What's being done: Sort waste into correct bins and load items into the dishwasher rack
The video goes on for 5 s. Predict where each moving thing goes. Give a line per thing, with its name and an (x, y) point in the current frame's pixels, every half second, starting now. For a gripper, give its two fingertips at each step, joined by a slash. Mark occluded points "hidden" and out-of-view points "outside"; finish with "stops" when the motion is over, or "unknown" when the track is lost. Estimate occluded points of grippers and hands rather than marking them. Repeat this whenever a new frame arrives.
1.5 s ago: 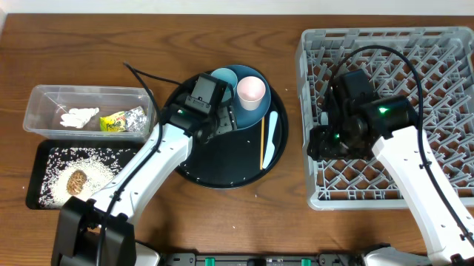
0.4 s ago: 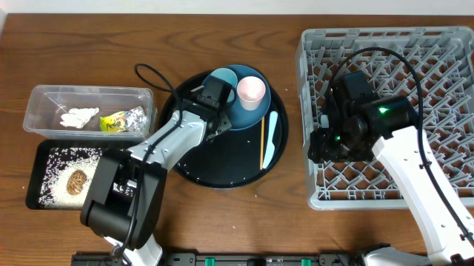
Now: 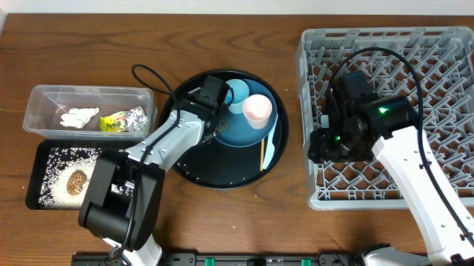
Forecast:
dark blue plate: (240, 113) (236, 122) (232, 131) stops
light blue cup: (236, 96) (231, 105) (226, 113) (225, 115) (225, 115) (225, 115) (222, 112) (217, 98) (247, 113) (249, 114) (251, 116)
pink cup: (257, 111) (252, 121) (248, 132) stops
robot's left gripper: (208, 129)/(209, 129) (197, 145)/(200, 143) (187, 151)/(198, 149) (197, 115)/(218, 110) (205, 120)/(223, 115) (210, 121)/(218, 119) (205, 114)/(206, 113) (201, 101)/(202, 100) (232, 112)/(232, 112) (235, 114)/(236, 114) (236, 115)/(236, 115)
robot's right gripper: (311, 155)/(335, 155) (311, 155)/(335, 155) (310, 156)/(337, 156) (310, 156)/(337, 155) (310, 157)/(337, 157) (311, 158)/(338, 158) (311, 158)/(338, 157) (282, 152)/(304, 146) (273, 148)/(280, 133) (282, 148)/(279, 116) (281, 137)/(276, 99)

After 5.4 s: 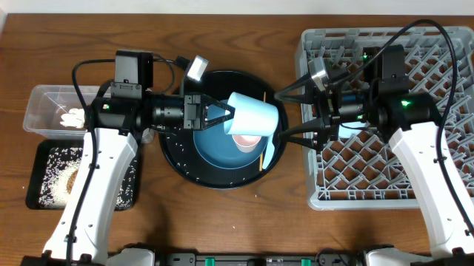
light blue cup: (251, 115) (252, 110) (253, 108) (253, 102) (253, 99) (254, 91) stops
robot's left gripper: (236, 112)/(236, 112) (237, 104)/(238, 104) (237, 104)/(238, 104) (237, 98)/(237, 99) (236, 97)/(237, 97) (238, 86)/(238, 86) stops
robot's right gripper: (280, 133)/(276, 98) (283, 139)/(274, 104) (289, 91)/(300, 85) (293, 72)/(301, 83) (331, 99)/(333, 103) (313, 109)/(313, 94) (273, 123)/(270, 96) (266, 125)/(262, 90) (264, 124)/(260, 87) (257, 117)/(254, 88) (257, 117)/(254, 86)

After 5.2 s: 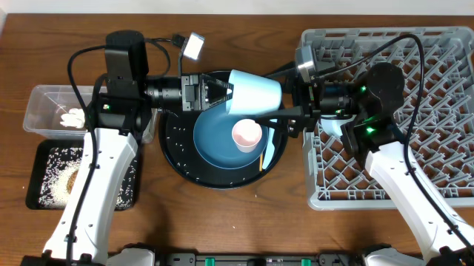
light blue cup: (254, 93) (254, 93) (252, 92) (268, 83) (324, 61) (355, 49) (360, 48) (370, 66) (383, 88) (396, 110) (402, 120)
robot's left gripper: (238, 90)/(238, 90) (238, 90)/(238, 90) (237, 90)/(237, 90) (202, 72)/(202, 72) (177, 92)/(179, 90) (150, 103)/(168, 92) (137, 108)/(167, 90) stops
robot's right gripper: (256, 117)/(254, 84) (252, 116)/(250, 84) (250, 105)/(249, 88) (266, 95)/(266, 81) (327, 64)/(327, 60) (360, 52)/(357, 51) (360, 52)/(357, 52) (359, 54)/(356, 54) (359, 54)/(363, 62) (391, 112)/(410, 119) (411, 121)/(432, 129)

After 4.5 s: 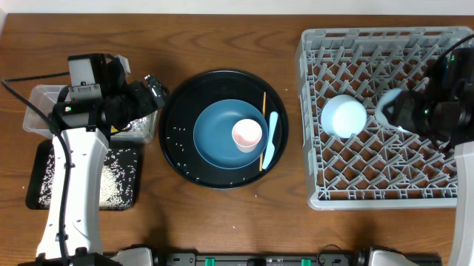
light blue cup: (396, 110) (402, 120) (407, 129) (406, 135) (399, 137) (393, 140) stops
robot's left gripper: (137, 108)/(167, 90) (137, 108)/(167, 90) (137, 108)/(167, 90) (137, 108)/(167, 90) (137, 108)/(167, 90) (137, 108)/(167, 90) (137, 108)/(167, 90) (137, 108)/(167, 90) (137, 107)/(167, 90) (158, 112)/(180, 101) (215, 125)/(240, 120)
robot's right gripper: (391, 112)/(410, 119) (411, 121)/(432, 129) (397, 127)/(416, 135) (400, 132)/(419, 140) (390, 133)/(407, 141) (386, 137)/(403, 145) (380, 134)/(409, 147) (379, 121)/(407, 135) (358, 124)/(386, 137) (354, 131)/(381, 142) (354, 132)/(380, 143)

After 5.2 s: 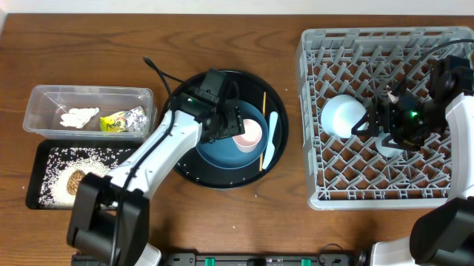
pink cup: (247, 134) (247, 134) (247, 134) (247, 134) (248, 134) (245, 122) (260, 98) (271, 101) (274, 104) stops
robot's left gripper: (216, 132)/(240, 126) (223, 135)/(241, 131) (225, 137)/(241, 133) (225, 138)/(241, 134) (234, 138)/(236, 137) (231, 129)/(232, 129) (241, 92)/(241, 92) (256, 100)/(256, 100) (259, 103)/(260, 103) stops
robot's right gripper: (354, 132)/(380, 143) (354, 132)/(380, 143) (354, 132)/(380, 143) (354, 132)/(380, 143) (354, 132)/(380, 143) (351, 131)/(376, 142) (337, 114)/(345, 117) (324, 107)/(320, 96) (299, 119)/(292, 100) (291, 119)/(282, 95) (281, 127)/(272, 102)

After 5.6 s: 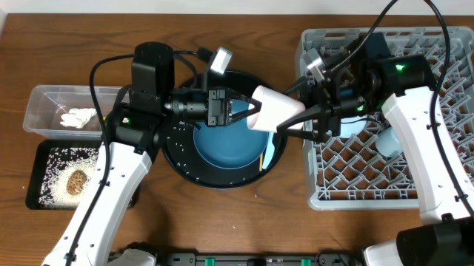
pink cup: (276, 110) (277, 105) (277, 103) (277, 103) (277, 103) (276, 103) (311, 105) (347, 108) (386, 114) (434, 145) (454, 155)
robot's left gripper: (261, 105)/(261, 105) (260, 102)/(261, 102) (260, 98)/(261, 98) (261, 98)/(261, 99) (261, 98)/(261, 99) (260, 99)/(261, 99) (253, 94)/(254, 94) (183, 97)/(189, 89) (153, 122)/(170, 105) (148, 127)/(173, 103) (148, 127)/(173, 103)
robot's right gripper: (278, 127)/(271, 106) (279, 129)/(271, 105) (284, 123)/(277, 101) (287, 121)/(280, 99) (287, 120)/(280, 99) (283, 118)/(278, 103) (284, 116)/(279, 103) (315, 98)/(317, 92) (387, 120)/(402, 129) (437, 148)/(453, 162) (452, 153)/(468, 169)

